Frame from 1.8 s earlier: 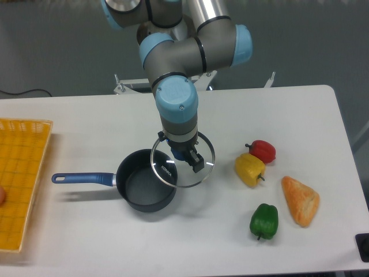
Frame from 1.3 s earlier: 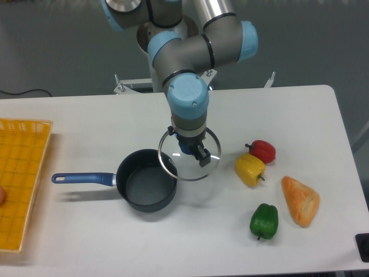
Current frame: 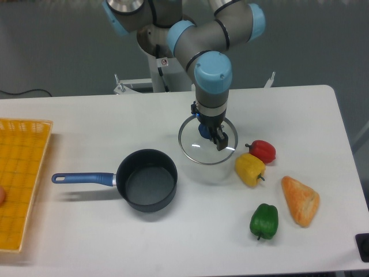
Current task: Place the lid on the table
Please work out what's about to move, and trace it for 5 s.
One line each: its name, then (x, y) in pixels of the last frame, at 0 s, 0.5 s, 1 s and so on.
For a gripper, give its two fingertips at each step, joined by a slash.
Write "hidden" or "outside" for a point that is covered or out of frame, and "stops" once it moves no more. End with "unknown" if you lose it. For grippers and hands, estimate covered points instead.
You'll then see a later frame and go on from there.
glass lid with blue knob: (208, 140) (206, 140) (202, 140) (200, 140) (198, 141) (197, 143) (197, 145) stops
gripper: (214, 141)/(206, 128) (212, 142)/(204, 130) (208, 141)/(200, 129) (205, 142)/(197, 130) (204, 143)/(196, 130) (203, 145)/(196, 132) (202, 148)/(195, 135) stops

